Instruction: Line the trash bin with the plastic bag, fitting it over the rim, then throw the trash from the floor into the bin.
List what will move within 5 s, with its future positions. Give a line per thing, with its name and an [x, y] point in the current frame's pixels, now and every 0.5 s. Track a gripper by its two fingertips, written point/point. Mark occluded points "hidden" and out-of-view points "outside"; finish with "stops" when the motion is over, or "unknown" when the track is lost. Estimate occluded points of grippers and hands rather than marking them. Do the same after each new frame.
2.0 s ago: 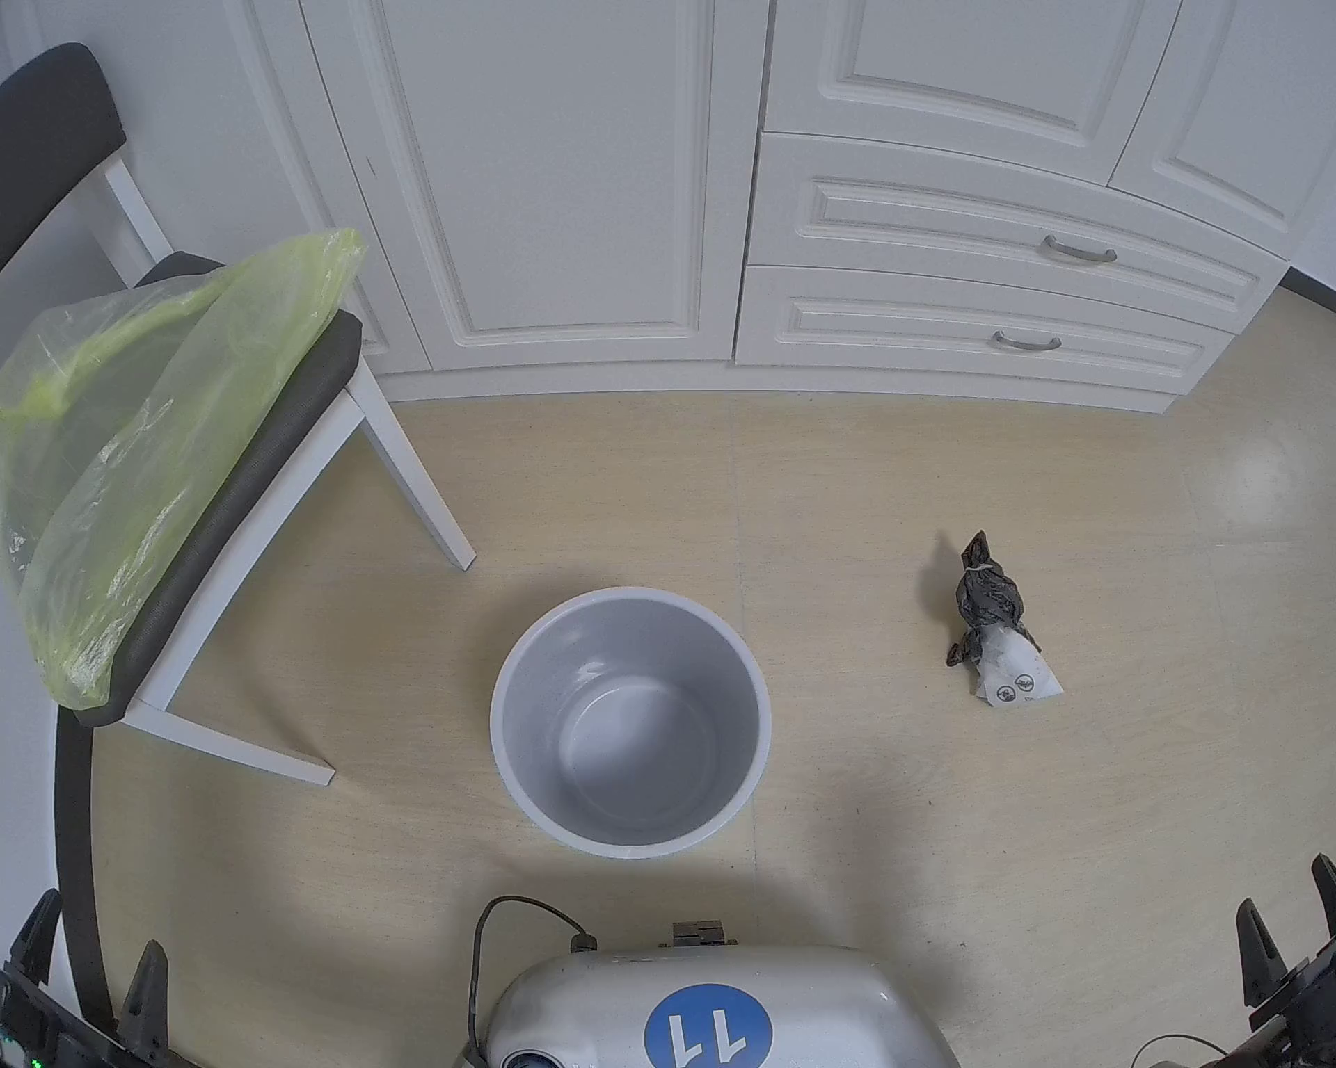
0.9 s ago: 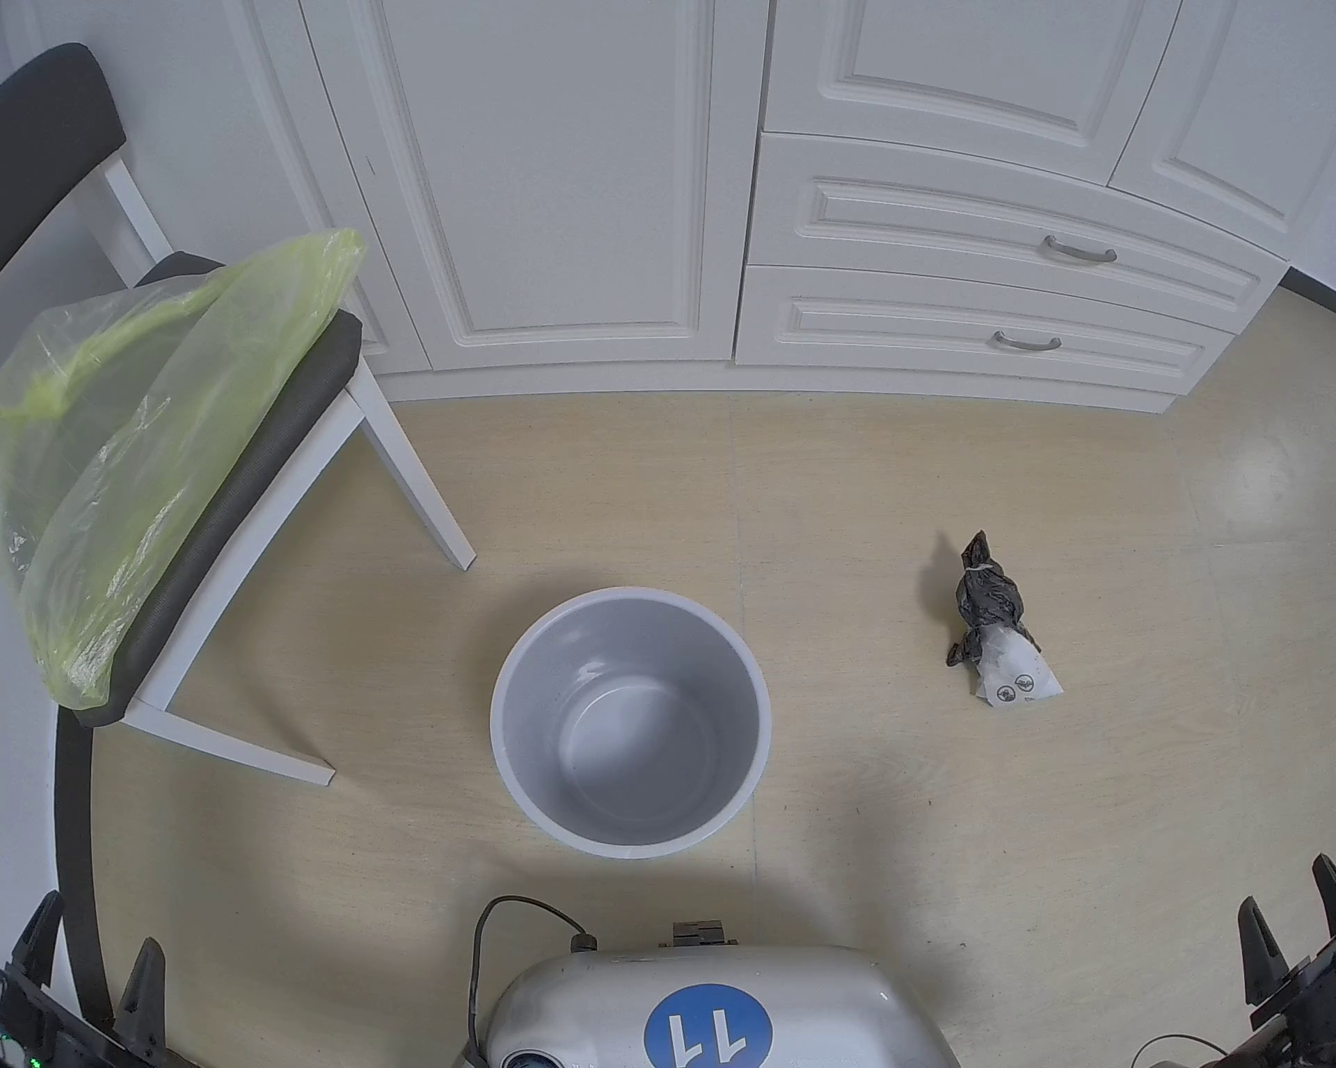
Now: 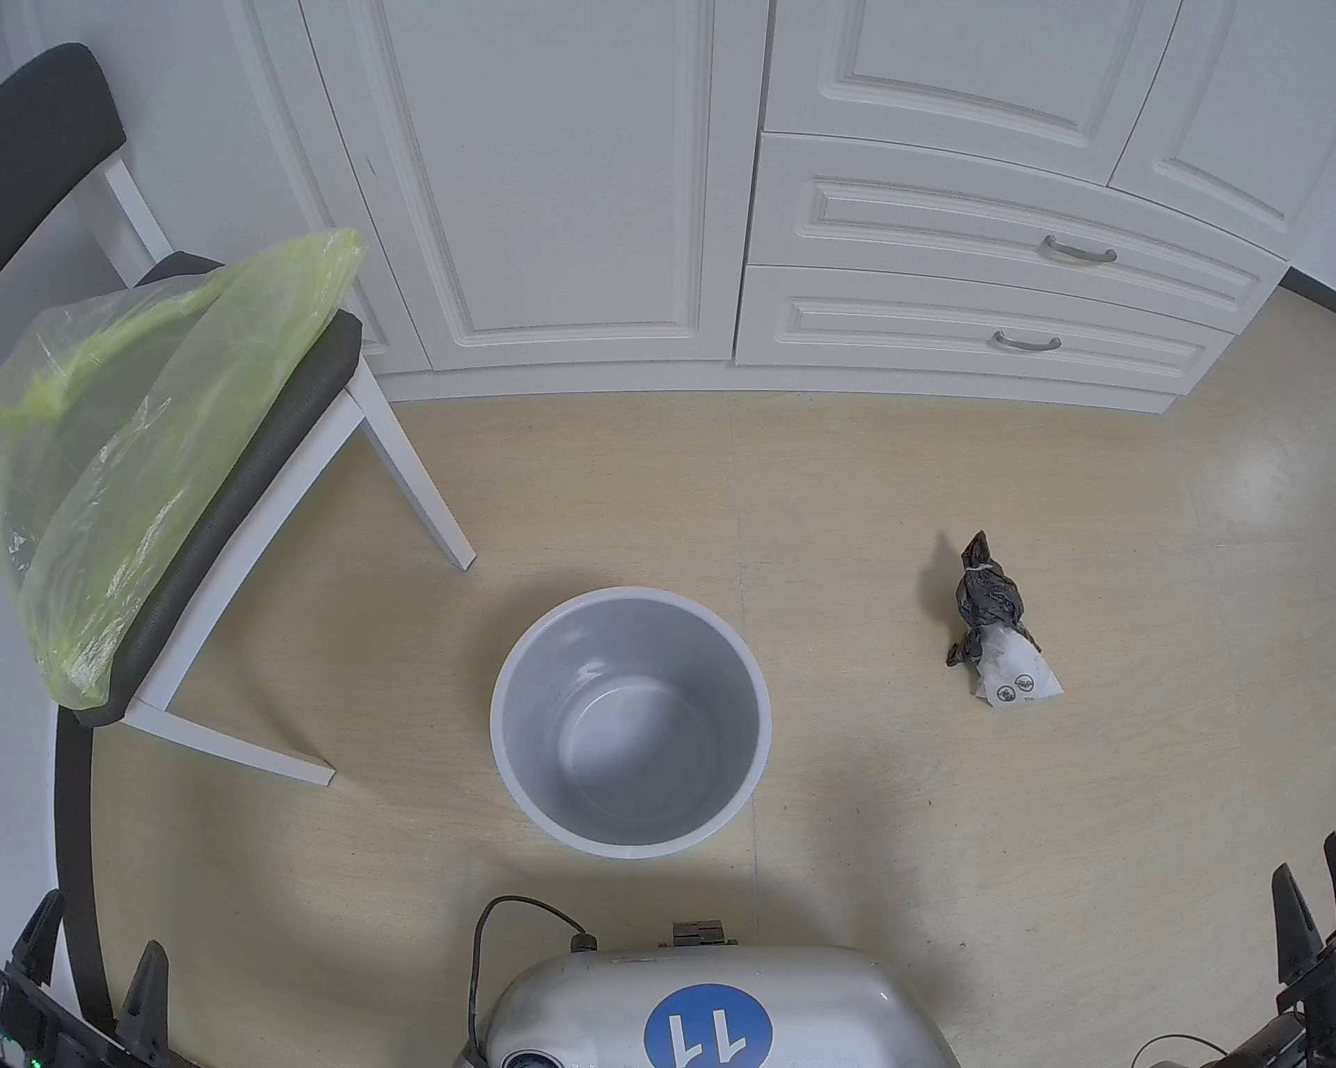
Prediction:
yellow plastic bag: [150, 428] [150, 428] [150, 428] [150, 428] [148, 426] [142, 420] [135, 413] [130, 408] stops
robot's left gripper: [63, 900]/[158, 949] outside/[73, 896] outside/[78, 734] outside/[53, 651] outside/[87, 670] outside/[51, 636] outside/[34, 622] outside/[1, 577] outside/[27, 605] outside/[12, 592] outside/[6, 575]
robot's right gripper: [1280, 872]/[1329, 841] [1285, 867]/[1331, 826] [1276, 742]/[1322, 723] [1234, 658]/[1295, 648] [1211, 673]/[1276, 663] [1195, 691]/[1260, 678] [1189, 686]/[1255, 674] [1187, 671]/[1251, 656] stops

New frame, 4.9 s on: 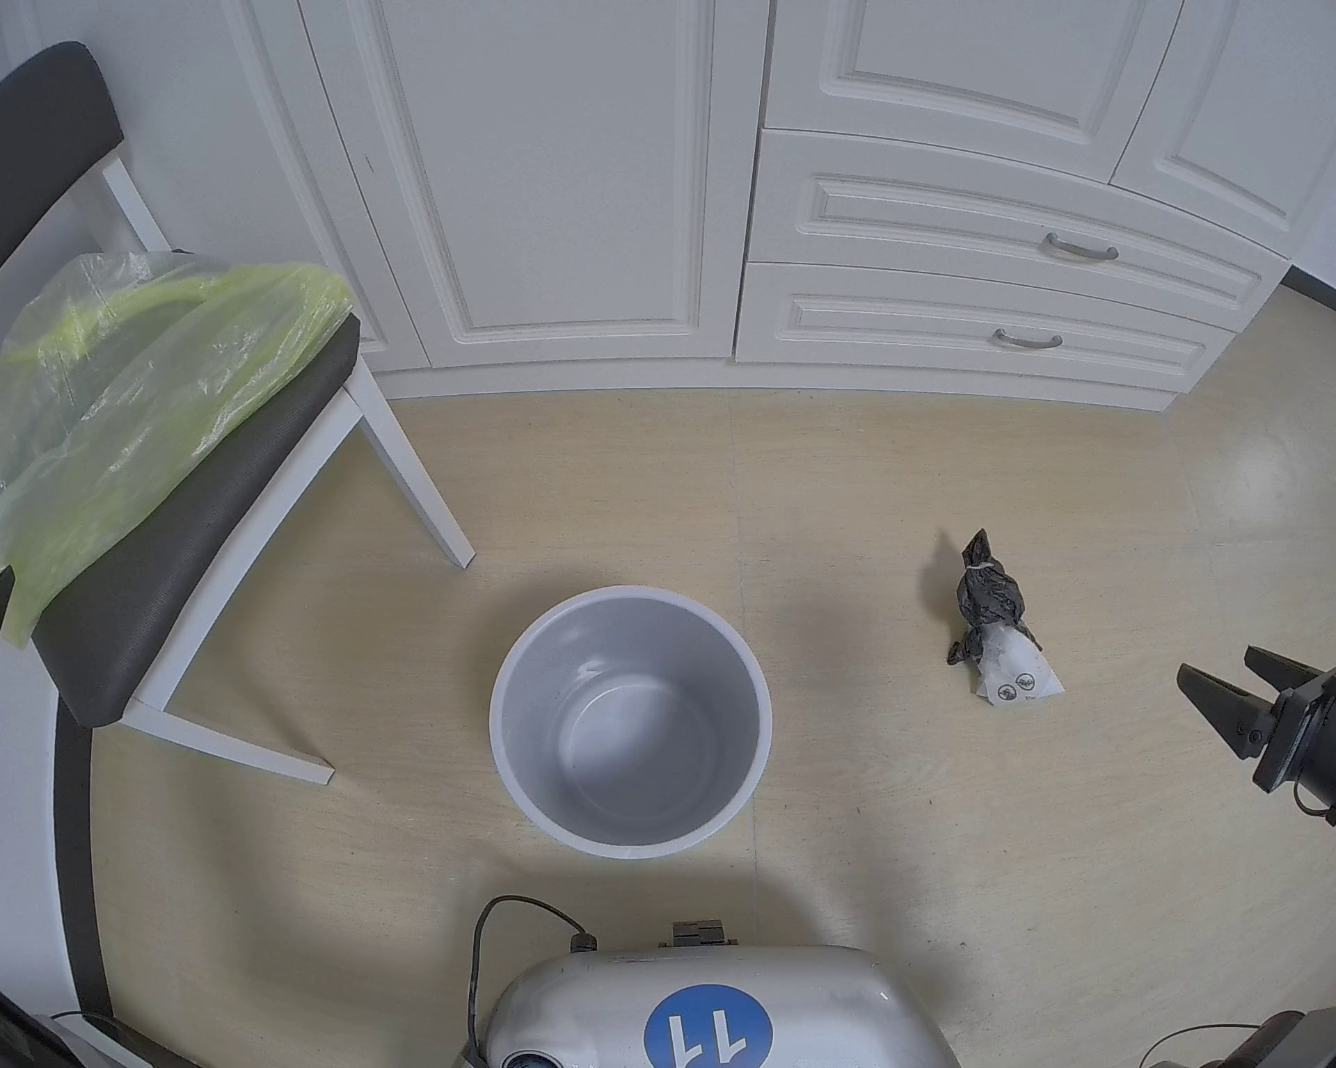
yellow plastic bag: [125, 405] [121, 423] [171, 389] [214, 370] [247, 359] [296, 355] [359, 371] [417, 426] [413, 499] [403, 570] [406, 583]
robot's left gripper: outside/[6, 575] outside [2, 553]/[5, 552] [60, 483]/[62, 483] [136, 393]/[140, 391] [263, 352]/[270, 352] [173, 335]/[176, 336] [183, 413]/[184, 420] [185, 418]/[183, 427] [174, 481]/[169, 495] [150, 454]/[143, 469]
robot's right gripper: [1185, 674]/[1249, 655] [1188, 682]/[1252, 661] [1176, 691]/[1242, 666] [1167, 609]/[1243, 600] [1086, 534]/[1177, 529] [983, 604]/[1094, 575] [937, 654]/[1055, 611] [913, 625]/[1032, 595] [858, 582]/[978, 572] [830, 620]/[951, 603] [769, 682]/[878, 670]

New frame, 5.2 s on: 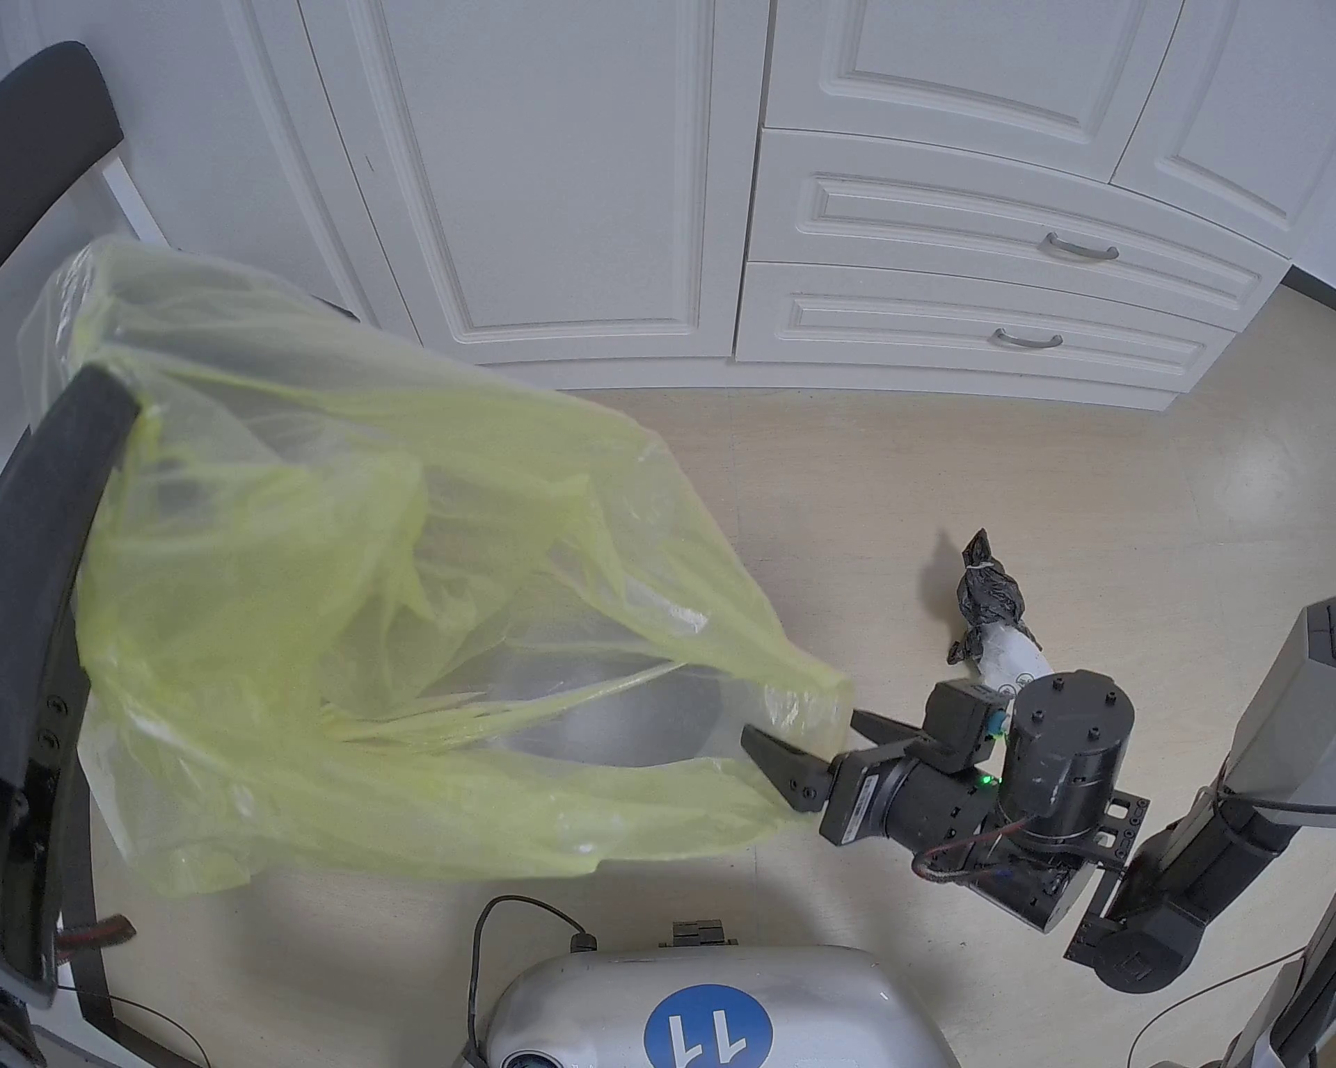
yellow plastic bag: [407, 588] [428, 626] [445, 605] [531, 588] [666, 584] [725, 577] [720, 574] [710, 637] [707, 677] [692, 713] [675, 713]
robot's left gripper: [105, 390]/[94, 401] [107, 418]/[93, 432] [102, 426]/[86, 442] [216, 361]/[207, 366] [475, 611]/[481, 614] [371, 610]/[377, 614] [326, 601]/[332, 604] [299, 581]/[305, 584] [367, 653]/[372, 658] [391, 678]/[395, 684] [445, 623]/[447, 625]
robot's right gripper: [749, 731]/[853, 716] [748, 766]/[842, 748] [757, 742]/[830, 731] [822, 686]/[826, 686] [928, 542]/[933, 543] [1008, 432]/[1014, 435] [1027, 494]/[1033, 494] [1029, 644]/[1035, 641] [976, 644]/[982, 640] [936, 660]/[941, 657] [854, 653]/[859, 652]

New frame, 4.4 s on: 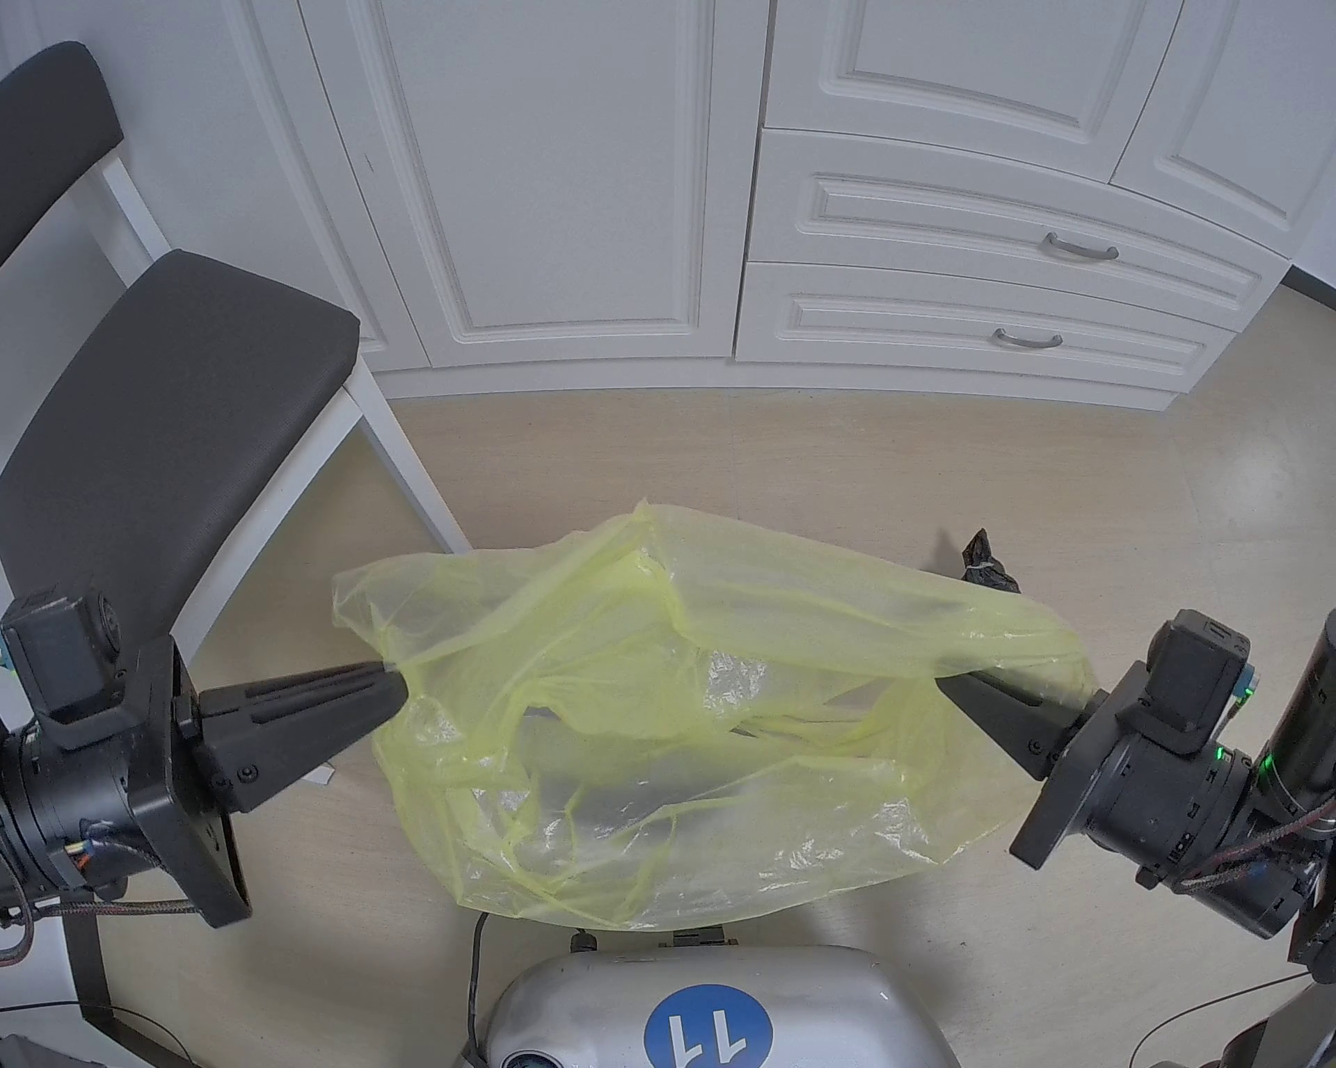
yellow plastic bag: [695, 713] [678, 713] [661, 713] [682, 725] [712, 739] [722, 716] [726, 709] [731, 701] [714, 698] [714, 721] [695, 732]
robot's left gripper: [391, 685]/[396, 692] [429, 625]/[432, 628] [515, 658]/[519, 660] [646, 742]/[651, 744] [671, 701]/[676, 702] [657, 604]/[661, 602] [651, 560]/[654, 557] [638, 540]/[641, 536] [638, 536]/[641, 532] [658, 593]/[661, 590] [575, 669]/[578, 669]
robot's right gripper: [944, 671]/[949, 668] [867, 651]/[872, 650] [828, 704]/[834, 703] [860, 735]/[865, 734] [882, 700]/[887, 700] [884, 666]/[889, 666] [854, 699]/[858, 699] [878, 668]/[883, 667] [857, 672]/[862, 672] [840, 695]/[844, 695] [839, 704]/[844, 704]

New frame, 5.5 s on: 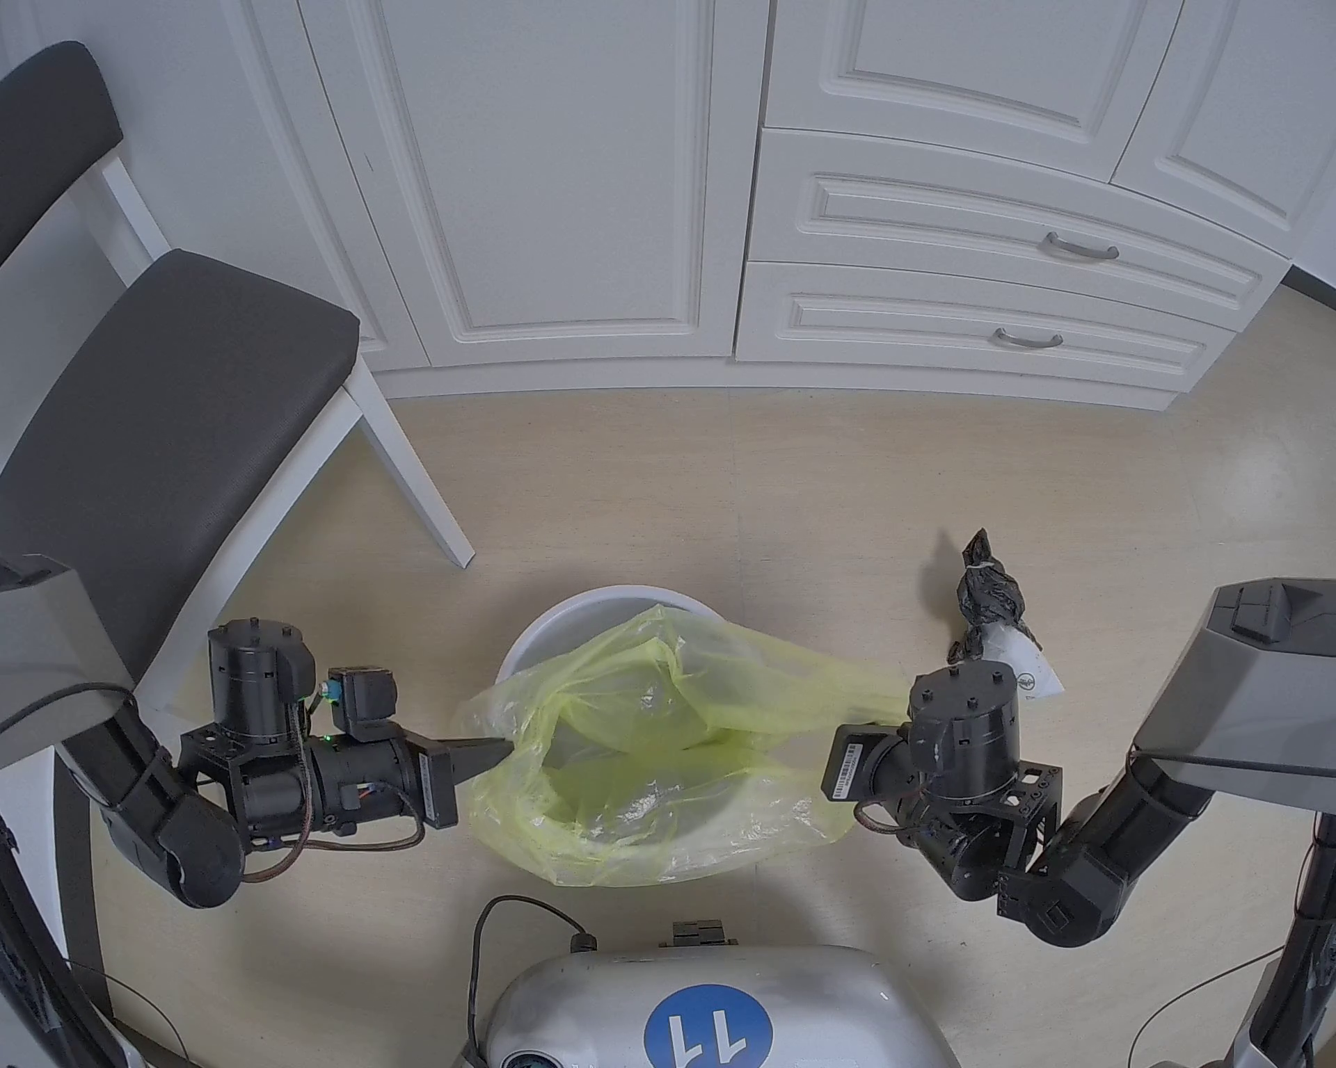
yellow plastic bag: [674, 749] [664, 772] [664, 799] stops
robot's left gripper: [507, 749]/[511, 750] [442, 726]/[446, 727] [421, 770]/[424, 773] [396, 792]/[400, 795] [441, 766]/[445, 768] [448, 729]/[452, 730] [446, 729]/[450, 730] [450, 737]/[454, 738] [412, 734]/[484, 752] [364, 716]/[447, 747] [337, 649]/[427, 677]
robot's right gripper: [855, 717]/[861, 718] [875, 792]/[881, 791] [898, 848]/[903, 845] [917, 872]/[922, 869] [885, 841]/[890, 838] [854, 878]/[949, 824] [872, 890]/[950, 821] [858, 783]/[956, 721] [756, 738]/[867, 678] [713, 760]/[827, 696] [672, 764]/[769, 676]

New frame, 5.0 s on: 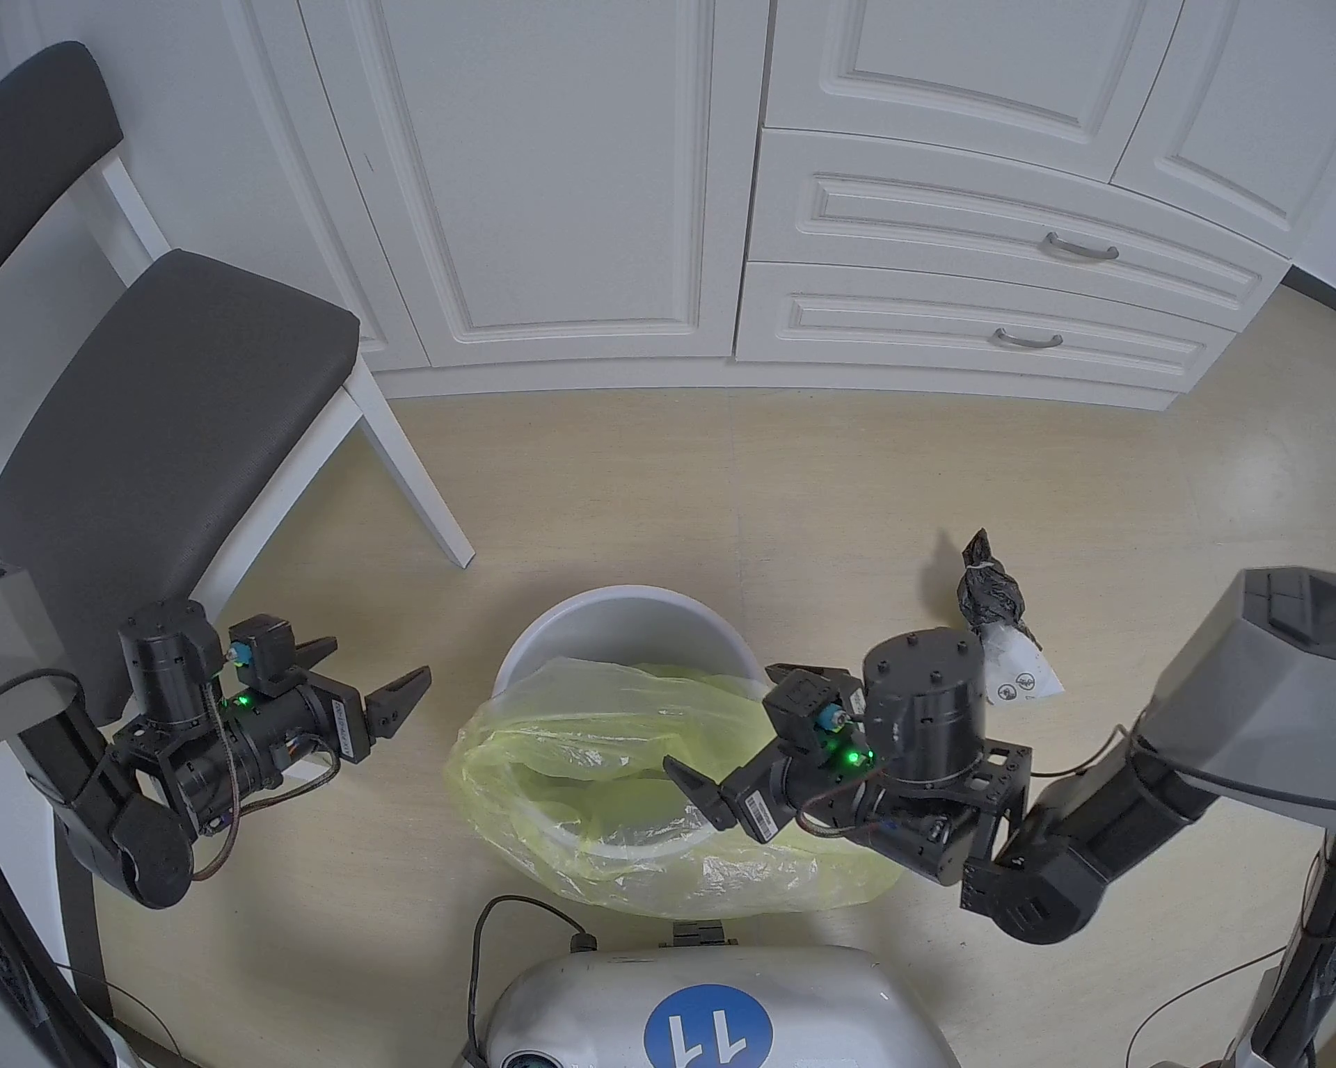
yellow plastic bag: [666, 793] [668, 779] [668, 745] [657, 710] [669, 718] [681, 720] [681, 720] [668, 718] [660, 711] [653, 715] [647, 719]
robot's left gripper: [337, 649]/[427, 677] [291, 698]/[386, 714] [275, 693]/[368, 698] [290, 698]/[384, 705] [314, 702]/[412, 714] [452, 677]/[564, 710] [482, 645]/[586, 660] [440, 631]/[531, 626] [439, 619]/[524, 601] [403, 633]/[483, 612] [402, 656]/[481, 639]
robot's right gripper: [672, 764]/[769, 676] [692, 696]/[698, 691] [674, 563]/[679, 560] [624, 498]/[700, 491] [657, 542]/[760, 521] [777, 541]/[885, 531] [748, 636]/[855, 615] [752, 664]/[854, 643] [776, 632]/[872, 621] [763, 624]/[856, 618] [775, 645]/[866, 637]

